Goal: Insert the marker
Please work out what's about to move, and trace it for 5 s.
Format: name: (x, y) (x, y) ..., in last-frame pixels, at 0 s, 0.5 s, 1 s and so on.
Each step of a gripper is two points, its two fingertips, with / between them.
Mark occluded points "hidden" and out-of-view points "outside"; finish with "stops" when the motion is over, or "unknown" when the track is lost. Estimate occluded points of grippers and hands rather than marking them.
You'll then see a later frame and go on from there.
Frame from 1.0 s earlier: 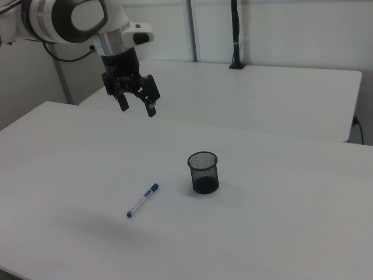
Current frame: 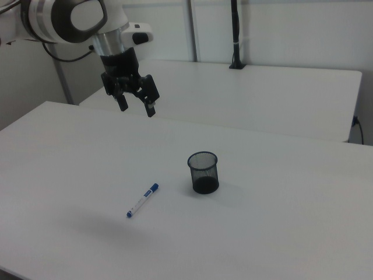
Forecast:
blue and white marker: (143, 201) (143, 201) (143, 201) (143, 200) (147, 186) (152, 172) (169, 156) (195, 138) (205, 140) (205, 153) (206, 166)
gripper: (152, 115)/(127, 110) (151, 122)/(121, 121) (151, 155)/(125, 152) (161, 179)/(141, 176) (162, 191)/(150, 188) (164, 179)/(159, 177) (183, 127)/(178, 126) (210, 109)/(205, 108) (221, 120)/(217, 118) (218, 137)/(214, 135) (219, 141)/(211, 138)

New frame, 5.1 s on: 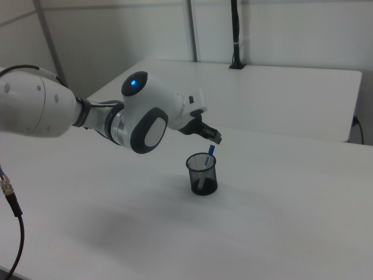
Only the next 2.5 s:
gripper: (220, 141)/(210, 137) (223, 129)/(203, 121) (213, 113)/(191, 103) (182, 116)/(160, 105) (158, 119)/(135, 107) (151, 116)/(125, 109)

